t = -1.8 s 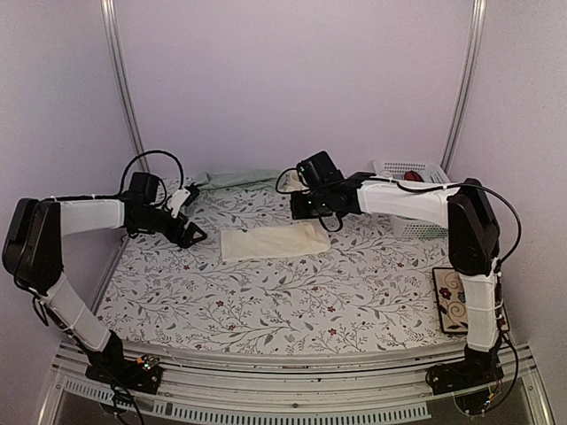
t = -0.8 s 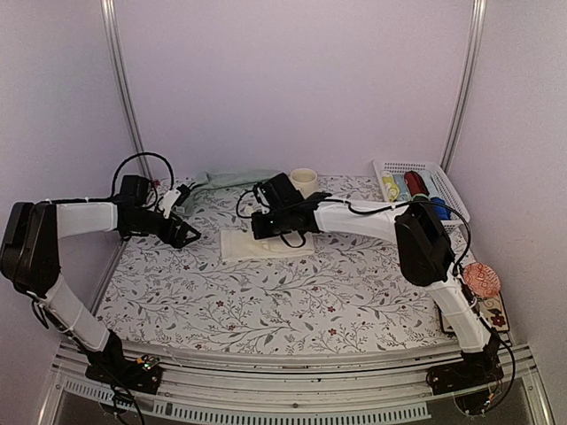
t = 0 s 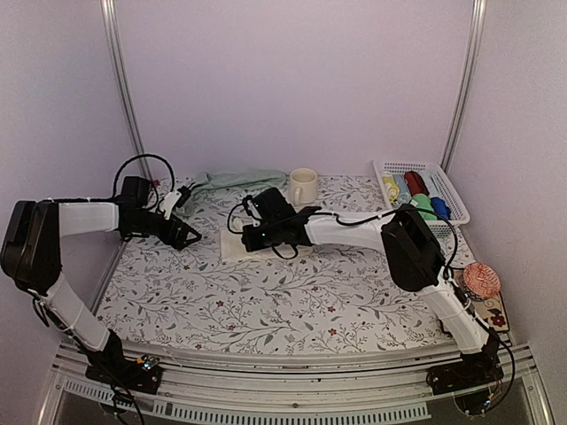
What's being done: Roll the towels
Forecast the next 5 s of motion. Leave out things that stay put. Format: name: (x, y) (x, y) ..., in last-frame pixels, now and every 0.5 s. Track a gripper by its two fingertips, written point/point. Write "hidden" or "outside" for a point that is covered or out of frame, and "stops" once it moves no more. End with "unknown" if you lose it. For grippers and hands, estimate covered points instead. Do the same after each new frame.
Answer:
robot's left gripper: (182, 224)/(200, 237) (183, 225)/(200, 238) (183, 227)/(200, 239) (184, 228)/(201, 240) (188, 231)/(204, 242) (203, 223)/(216, 226) (217, 235)/(230, 234) (219, 242)/(231, 240) (222, 243)/(230, 242) (225, 242)/(226, 242) (224, 238)/(224, 238)
robot's right gripper: (243, 241)/(245, 241) (235, 245)/(237, 244) (232, 242)/(234, 242) (230, 243)/(233, 243) (219, 243)/(229, 242) (267, 210)/(281, 209) (284, 237)/(299, 236) stops

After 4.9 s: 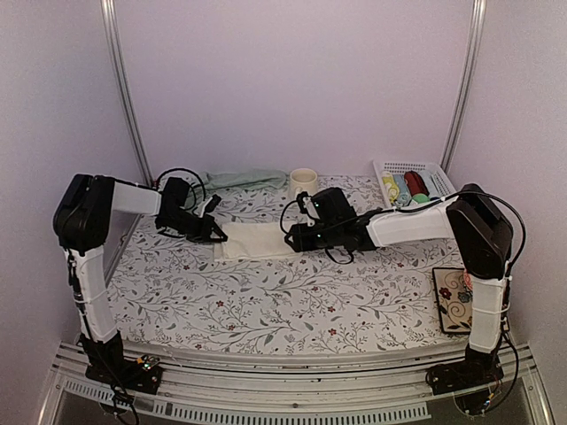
robot's left gripper: (225, 239)/(225, 239) (221, 238)/(221, 238) (213, 234)/(219, 233) (209, 222)/(216, 222) (232, 223)/(238, 223) (228, 235)/(236, 235) (219, 218)/(233, 223) (223, 244)/(236, 254) (228, 263)/(239, 274) (221, 256)/(234, 268) (224, 235)/(238, 246)
robot's right gripper: (286, 239)/(301, 237) (286, 239)/(301, 237) (286, 243)/(302, 241) (278, 234)/(294, 232) (271, 229)/(284, 230) (274, 244)/(287, 245) (282, 247)/(295, 249) (266, 203)/(294, 205) (271, 223)/(296, 222) (270, 232)/(293, 230) (266, 264)/(289, 259)

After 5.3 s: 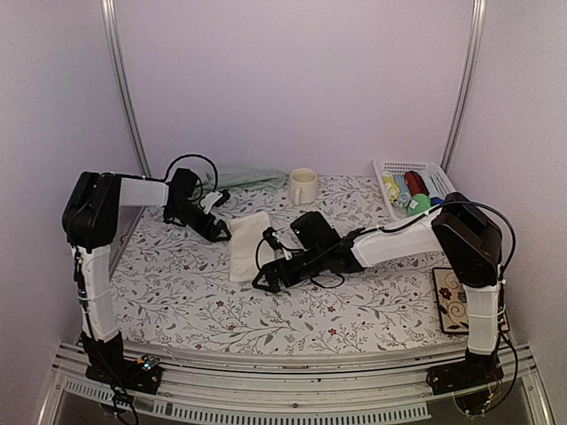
cream towel: (252, 247) (252, 247) (252, 247) (252, 247) (252, 247) (250, 249) (249, 251) (247, 253) (245, 256) stops
robot's left gripper: (213, 226)/(229, 237) (219, 223)/(226, 238) (223, 245)/(223, 271) (234, 265)/(230, 288) (235, 268)/(231, 287) (233, 281)/(233, 282) (234, 286)/(234, 286) (230, 282)/(229, 282) (226, 286)/(226, 287) (223, 281)/(220, 295) (219, 276)/(214, 305)
robot's right gripper: (255, 284)/(277, 274) (242, 252)/(264, 245) (255, 262)/(272, 262) (255, 258)/(272, 256) (252, 273)/(268, 273) (258, 257)/(275, 255) (269, 277)/(286, 250) (271, 304)/(272, 266) (260, 290)/(257, 265) (257, 289)/(257, 287) (253, 293)/(253, 292)

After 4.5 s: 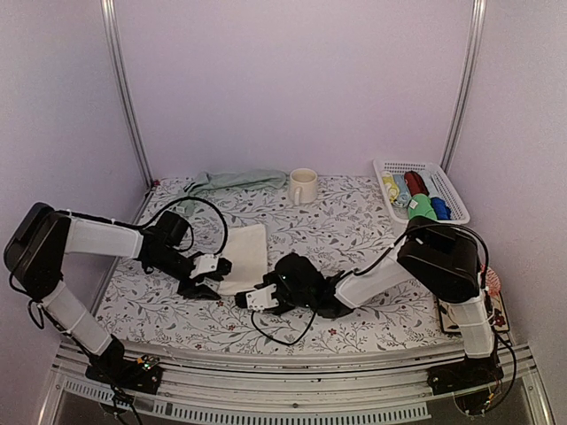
robot's left gripper: (222, 280)/(219, 298) (219, 277)/(214, 305) (222, 276)/(218, 301) (224, 279)/(222, 292) (223, 283)/(223, 284) (221, 287)/(221, 287) (214, 276)/(216, 285) (200, 264)/(201, 285) (215, 281)/(209, 301) (222, 277)/(216, 293) (223, 281)/(222, 286)

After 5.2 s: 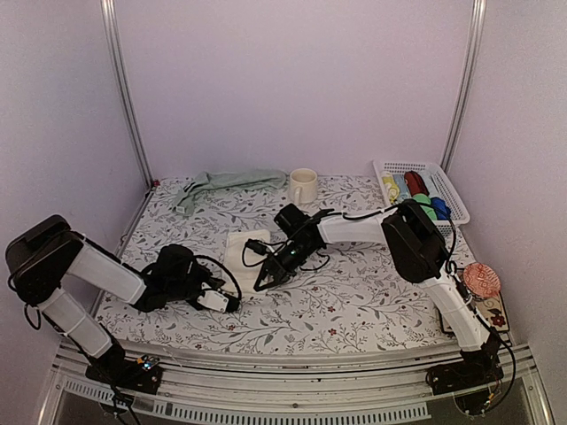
cream towel: (245, 262) (246, 261) (246, 261) (246, 261) (246, 261) (243, 263) (240, 266) (238, 271) (239, 272) (241, 272) (243, 272)
robot's left gripper: (223, 283)/(223, 285) (225, 286)/(225, 287) (222, 285)/(222, 286) (223, 286)/(222, 288) (222, 287)/(222, 288) (222, 287)/(221, 290) (214, 275)/(206, 302) (203, 274)/(200, 303) (210, 282)/(206, 306) (218, 282)/(215, 299) (218, 290)/(218, 292)
robot's right gripper: (257, 289)/(259, 289) (266, 277)/(275, 271) (274, 310)/(276, 281) (261, 301)/(258, 273) (261, 287)/(259, 272) (259, 283)/(258, 281) (252, 292)/(252, 289) (249, 298)/(250, 295) stops

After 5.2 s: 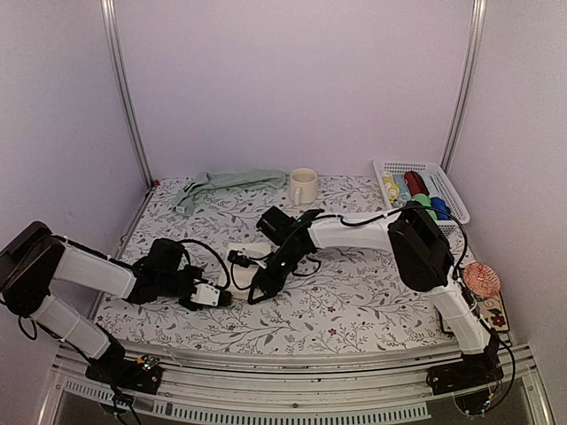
robot's left gripper: (220, 289)/(220, 291) (223, 291)/(222, 293) (223, 288)/(223, 289) (225, 287)/(224, 288) (225, 286)/(223, 290) (214, 271)/(210, 296) (207, 270)/(205, 298) (216, 277)/(213, 303) (223, 283)/(220, 303) (223, 295)/(223, 298) (226, 297)/(225, 300)
robot's right gripper: (251, 302)/(255, 295) (267, 285)/(273, 267) (257, 303)/(257, 276) (249, 295)/(248, 273) (250, 286)/(250, 282) (247, 291)/(247, 288) (247, 293)/(247, 290) (244, 298)/(245, 295) (245, 304)/(245, 301) (246, 303)/(247, 299) (258, 298)/(262, 281)

